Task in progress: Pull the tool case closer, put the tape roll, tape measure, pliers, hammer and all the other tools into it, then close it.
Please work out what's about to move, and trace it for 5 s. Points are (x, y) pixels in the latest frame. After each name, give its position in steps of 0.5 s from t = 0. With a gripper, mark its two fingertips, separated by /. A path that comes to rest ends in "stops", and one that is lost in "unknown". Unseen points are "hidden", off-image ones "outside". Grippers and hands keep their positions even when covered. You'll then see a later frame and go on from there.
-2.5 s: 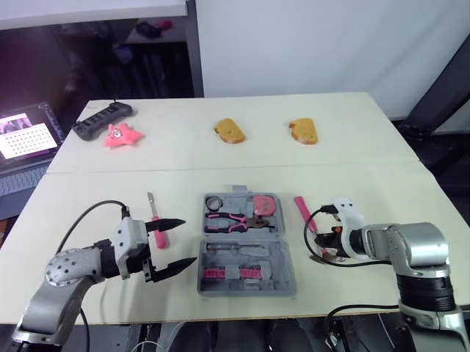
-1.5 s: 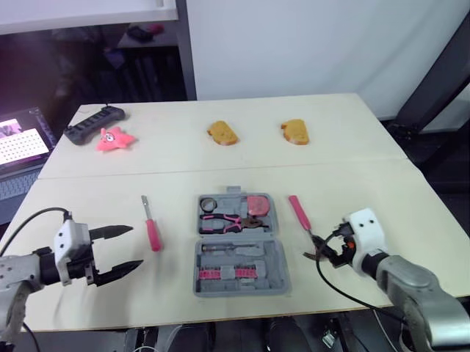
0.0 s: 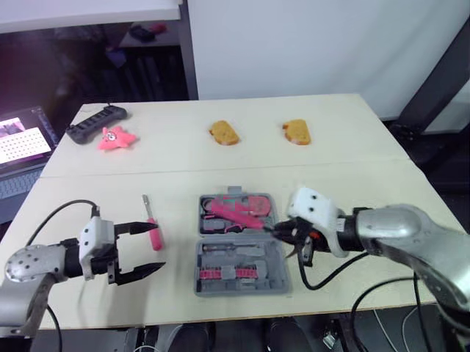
pink-handled hammer: (248, 222) (240, 254) (238, 254) (237, 254) (234, 254) (235, 257) (233, 259) stops
left gripper: (159, 226)/(166, 263) (168, 234)/(173, 272) (170, 236)/(174, 275) stops
right gripper: (265, 227)/(267, 233) (262, 250)/(262, 258) (256, 250)/(256, 257) (254, 249)/(254, 257) (253, 249)/(253, 257) (252, 252)/(252, 260) (249, 255)/(249, 263) (245, 253)/(244, 261) (238, 251)/(238, 258) (233, 251)/(234, 255) (234, 253)/(234, 257)

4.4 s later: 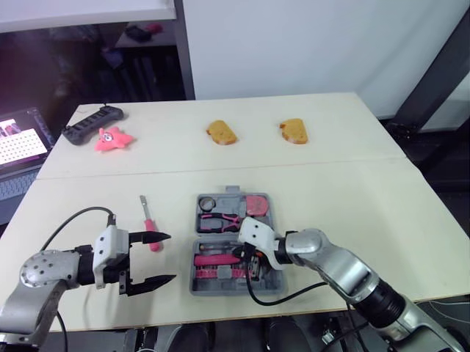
pink-handled screwdriver: (149, 225) (153, 227) (151, 227) (152, 227) (155, 226) (157, 225) (158, 224) (159, 223) (159, 223) (157, 225) (158, 208)
left gripper: (172, 236)/(177, 275) (170, 236)/(175, 275) (170, 236)/(174, 276) (170, 236)/(174, 274) (141, 233)/(150, 267) (87, 233)/(104, 258) (97, 229)/(118, 246) (138, 222)/(164, 225) (145, 230)/(173, 227) (151, 231)/(165, 229) (151, 212)/(159, 215)
right gripper: (233, 250)/(234, 254) (234, 252)/(235, 257) (232, 254)/(233, 259) (232, 255)/(233, 259) (284, 253)/(282, 259) (374, 252)/(363, 267) (363, 233)/(346, 262) (306, 205)/(292, 239) (279, 213)/(271, 250) (280, 208)/(270, 244) (285, 203)/(274, 237)

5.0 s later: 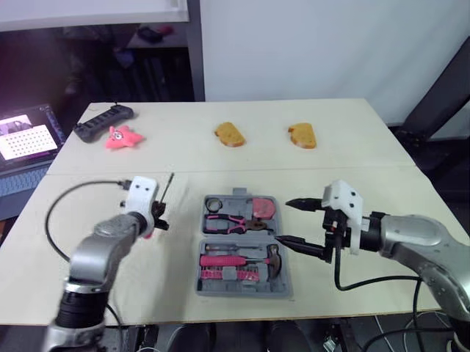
pink-handled screwdriver: (158, 208) (189, 246) (212, 272) (224, 280) (235, 286) (240, 286) (245, 285) (249, 284) (249, 284) (247, 284) (245, 284)
left gripper: (151, 212)/(159, 215) (185, 245)/(188, 252) (210, 268)/(211, 277) (222, 275)/(223, 285) (233, 281)/(234, 292) (237, 280)/(239, 295) (241, 275)/(242, 303) (230, 273)/(232, 296) (237, 278)/(237, 288) (242, 283)/(240, 288) (233, 281)/(232, 286)
right gripper: (285, 203)/(274, 237) (299, 208)/(288, 243) (306, 218)/(296, 255) (300, 235)/(295, 275) (296, 248)/(294, 291) (295, 248)/(294, 291) (294, 247)/(293, 290) (293, 245)/(291, 288) stops

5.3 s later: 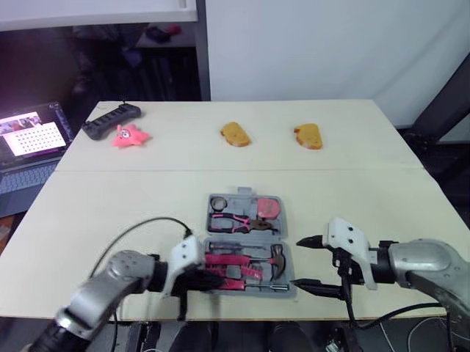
pink-handled hammer: (244, 260) (242, 259) (239, 259) (233, 271) (229, 282) (229, 282) (230, 282) (231, 281) (233, 281) (234, 281) (229, 282)
pink-handled screwdriver: (245, 284) (241, 283) (238, 283) (232, 297) (229, 311) stops
grey tool case: (247, 245) (245, 244) (243, 244) (237, 255) (232, 266) stops
left gripper: (225, 278)/(224, 283) (215, 250)/(214, 254) (209, 233)/(208, 235) (201, 245)/(201, 248) (196, 257)/(195, 260) (195, 258)/(195, 261) (192, 259)/(191, 262) (177, 266)/(177, 269) (209, 294)/(209, 299) (216, 290)/(216, 294) (214, 292)/(213, 295)
right gripper: (296, 243)/(290, 282) (292, 237)/(291, 255) (283, 235)/(284, 239) (272, 244)/(273, 249) (268, 253)/(269, 258) (267, 250)/(267, 255) (275, 249)/(276, 253) (290, 230)/(291, 233) (280, 228)/(281, 231) (270, 224)/(270, 227) (248, 214)/(250, 218)

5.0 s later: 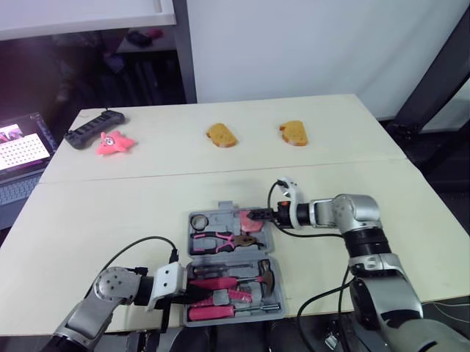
grey tool case: (233, 265) (231, 265) (231, 265) (230, 265) (229, 265) (227, 265) (226, 264) (224, 262) (225, 269) (229, 282) (232, 287)
left gripper: (214, 292)/(213, 296) (211, 290)/(211, 294) (211, 286)/(210, 290) (209, 294)/(209, 298) (211, 292)/(210, 296) (209, 292)/(208, 296) (208, 292)/(208, 296) (201, 288)/(200, 293) (181, 285)/(180, 289) (156, 284)/(155, 287) (147, 275)/(147, 278)
right gripper: (247, 213)/(248, 218) (244, 208)/(246, 212) (249, 207)/(251, 211) (253, 212)/(255, 216) (240, 214)/(244, 220) (238, 213)/(242, 219) (239, 212)/(242, 217) (238, 213)/(242, 217) (254, 225)/(256, 241) (280, 246)/(280, 280) (306, 251)/(303, 292)

